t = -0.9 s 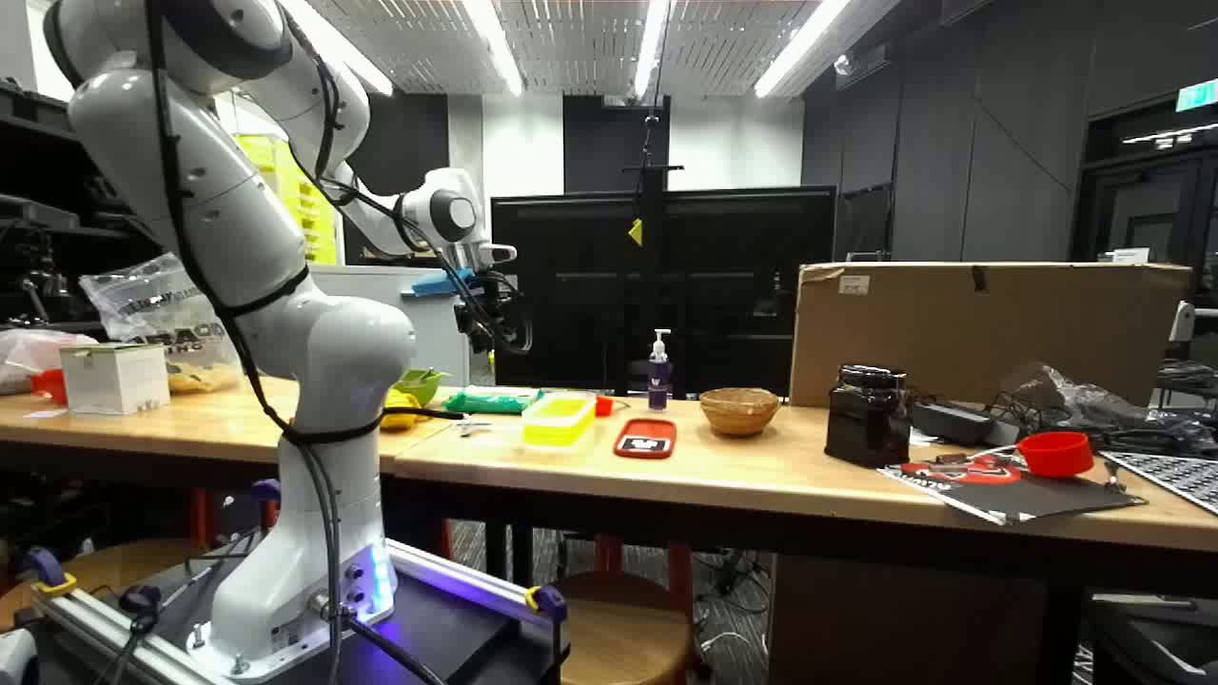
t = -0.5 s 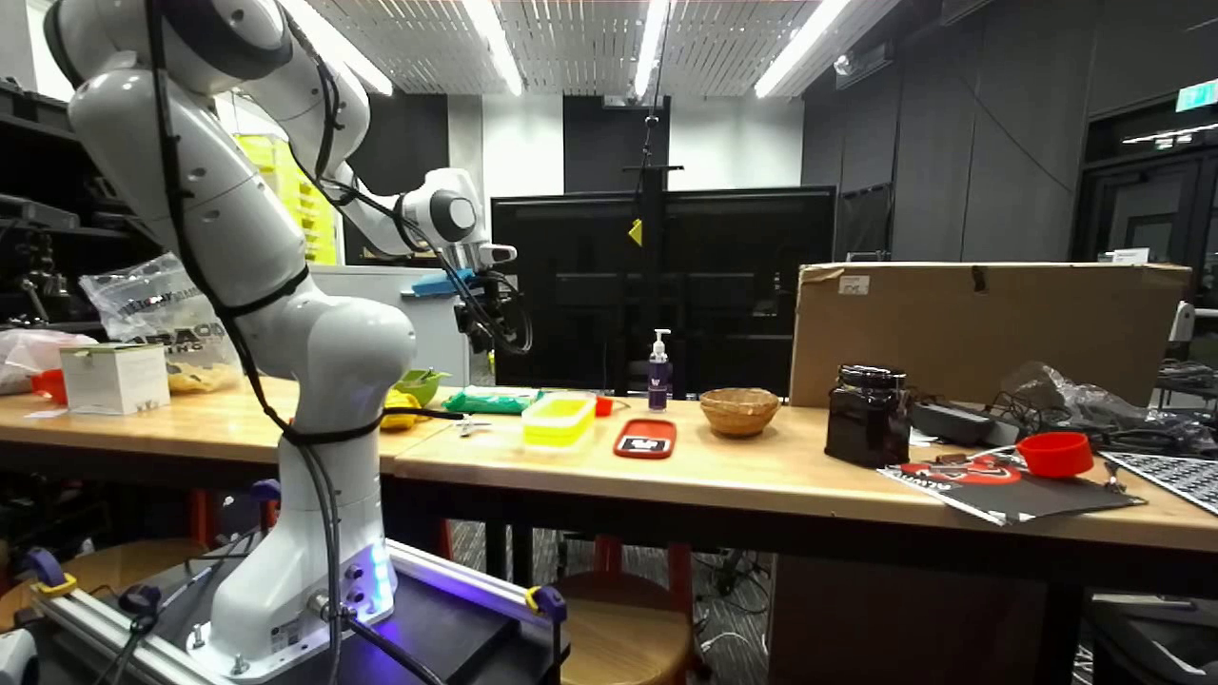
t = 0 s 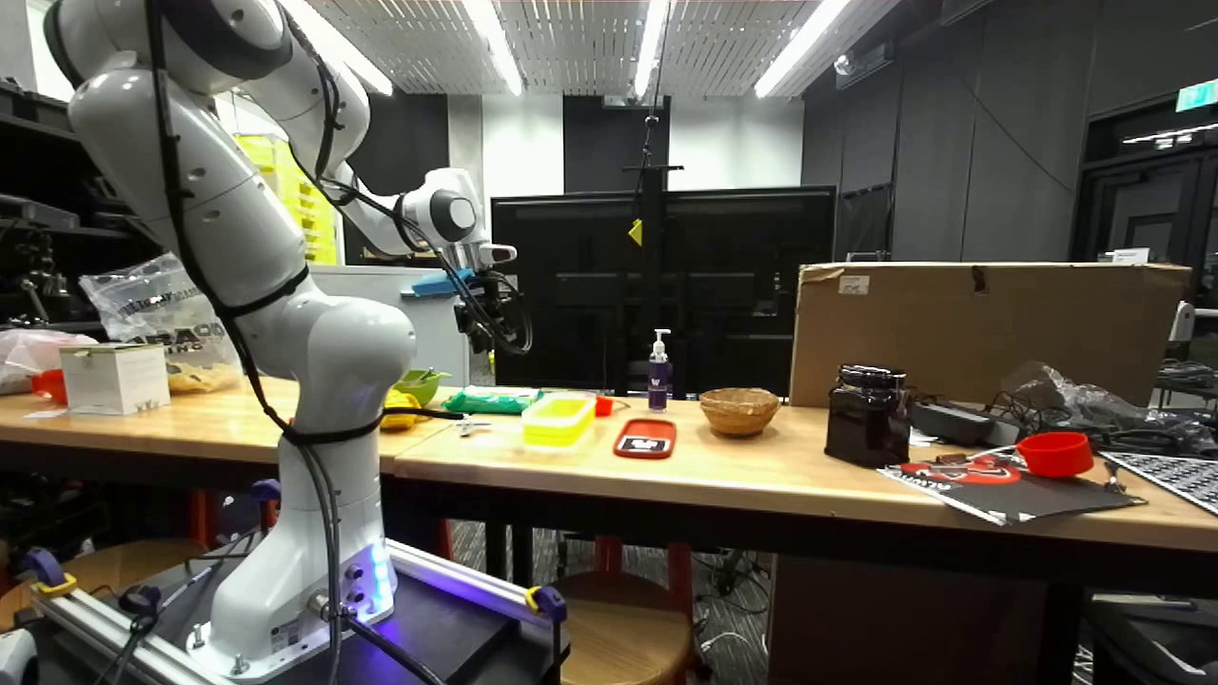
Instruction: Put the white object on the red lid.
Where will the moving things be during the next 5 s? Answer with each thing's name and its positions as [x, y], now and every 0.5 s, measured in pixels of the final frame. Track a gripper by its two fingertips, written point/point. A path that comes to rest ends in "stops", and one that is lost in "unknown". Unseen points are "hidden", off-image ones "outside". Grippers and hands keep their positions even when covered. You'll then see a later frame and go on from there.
small white plastic object: [472, 426] [472, 426] [472, 426] [472, 426] [472, 425] [472, 421] [483, 392] [515, 347] [573, 331] [592, 348] [606, 371]
gripper: [511, 351]/[481, 352] [493, 367]/[462, 366] [476, 400]/[444, 397] [476, 422]/[442, 418] [472, 427]/[452, 424] [472, 421]/[459, 419] [486, 394]/[473, 394] [513, 354]/[500, 356] [570, 338]/[557, 340] [612, 352]/[597, 353] [622, 377]/[607, 377]

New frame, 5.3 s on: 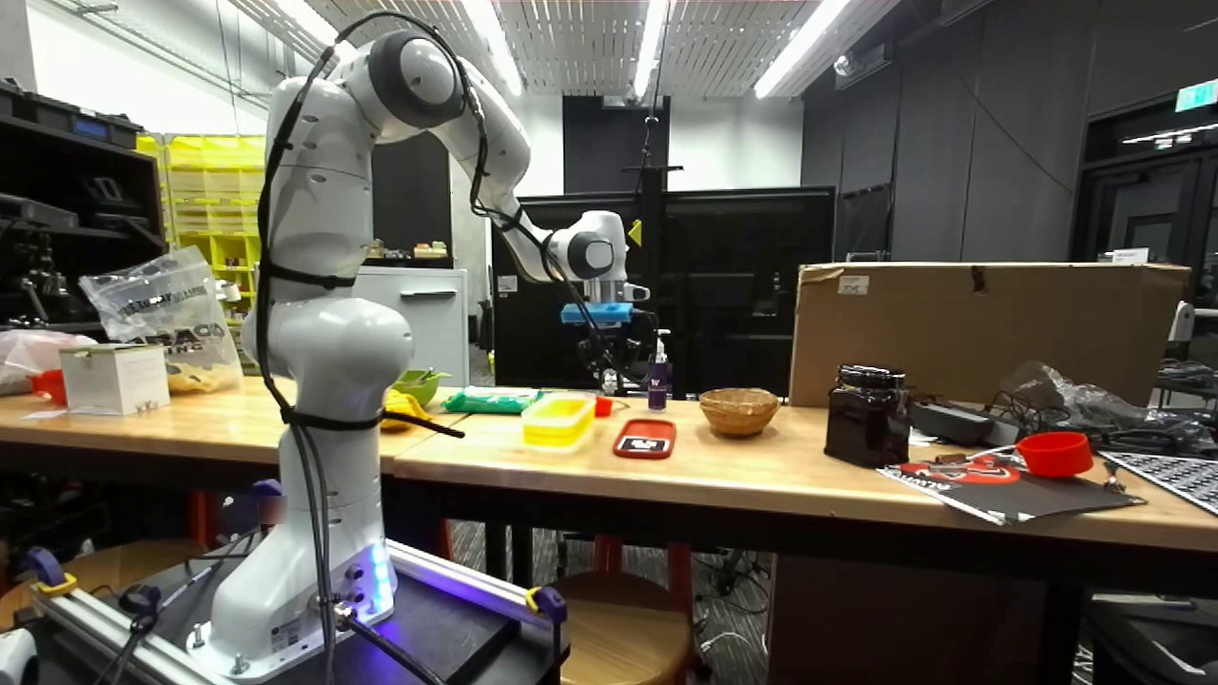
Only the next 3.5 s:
small white plastic object: [613, 382] [620, 399] [628, 415] [634, 429] stops
gripper: [619, 388]/[604, 387] [626, 402]/[611, 402] [632, 408]/[618, 408] [628, 426]/[614, 423] [626, 433]/[606, 428] [638, 408]/[603, 403] [619, 369]/[584, 368] [565, 339]/[532, 340]

